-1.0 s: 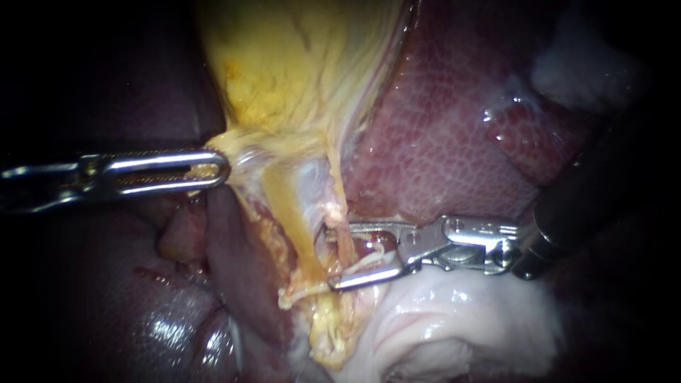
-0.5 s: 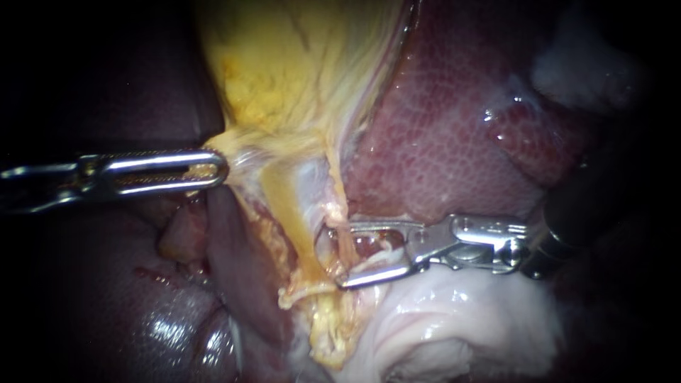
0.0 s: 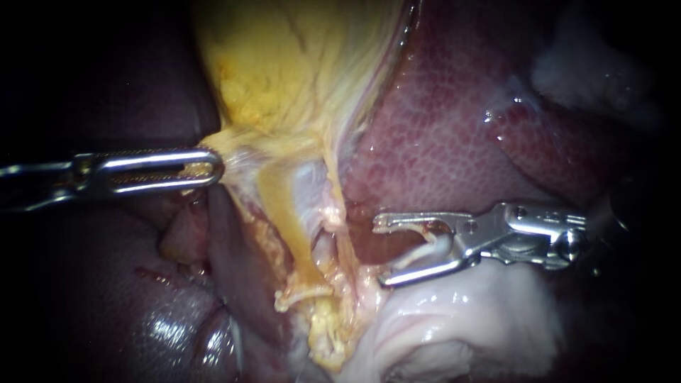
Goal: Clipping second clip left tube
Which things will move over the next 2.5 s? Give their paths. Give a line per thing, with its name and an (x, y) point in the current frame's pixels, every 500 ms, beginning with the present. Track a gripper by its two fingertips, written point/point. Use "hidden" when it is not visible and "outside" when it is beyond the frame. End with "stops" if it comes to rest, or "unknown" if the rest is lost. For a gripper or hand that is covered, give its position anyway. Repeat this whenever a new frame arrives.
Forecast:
white surgical clip: (414, 250) (373, 274) (343, 271) (324, 299) (297, 311) (285, 309)
white surgical clip: (304, 295) (304, 297) (301, 295) (300, 306) (288, 305) (286, 303)
yellow cystic duct: (300, 253) (300, 255) (299, 255) (296, 261) (289, 261) (290, 261)
right gripper: (375, 222)/(381, 281) (334, 249)/(344, 309) (311, 247)/(315, 303) (288, 275)/(298, 335) (258, 287)/(270, 343) (249, 304)/(256, 324)

